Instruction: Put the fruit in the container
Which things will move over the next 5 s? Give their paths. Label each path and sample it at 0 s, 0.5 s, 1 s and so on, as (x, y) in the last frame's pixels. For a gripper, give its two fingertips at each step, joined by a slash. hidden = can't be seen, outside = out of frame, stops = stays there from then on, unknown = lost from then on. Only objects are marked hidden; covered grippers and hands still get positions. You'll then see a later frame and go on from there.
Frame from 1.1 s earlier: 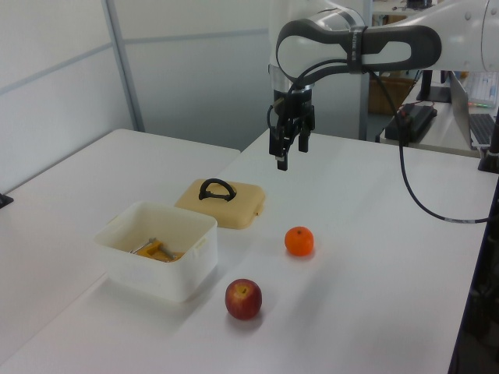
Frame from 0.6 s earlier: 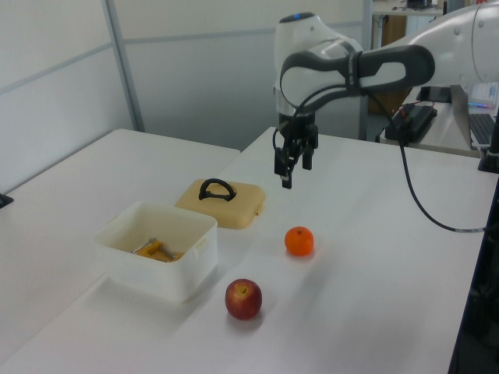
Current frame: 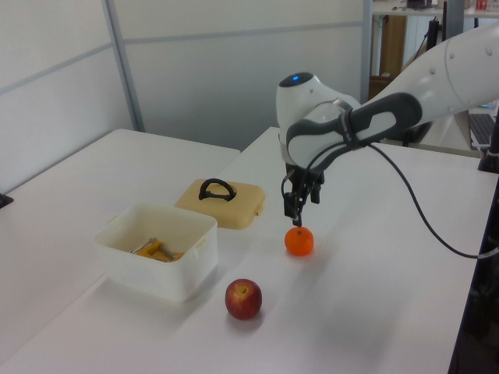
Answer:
orange: (299, 242) (299, 242) (292, 233) (260, 186) (208, 196) (173, 256) hidden hidden hidden hidden hidden
red apple: (243, 299) (243, 299) (243, 299) (243, 299) (243, 299) (243, 299) (243, 299) (243, 299) (242, 297) (238, 292) (215, 243)
gripper: (315, 203)/(298, 224) (309, 225)/(292, 249) (303, 231)/(288, 250) (270, 184)/(247, 195) (223, 194)/(195, 199) (207, 215)/(171, 222) (220, 225)/(191, 247) (250, 255)/(229, 284) (256, 277)/(236, 308) (256, 288)/(236, 317) (229, 241)/(203, 262)

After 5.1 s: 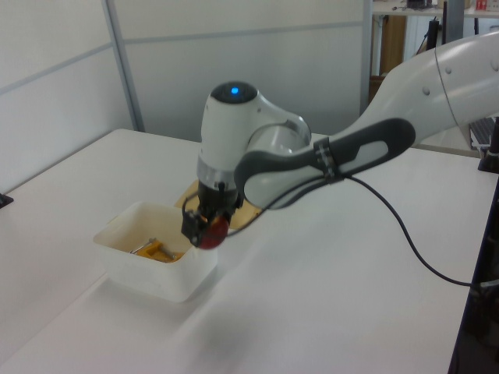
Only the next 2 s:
red apple: (209, 230) (196, 226) (190, 245) stops
gripper: (224, 228)/(197, 247) (208, 207)/(177, 217) (202, 203)/(167, 212) (238, 209)/(211, 231) (284, 170)/(262, 191)

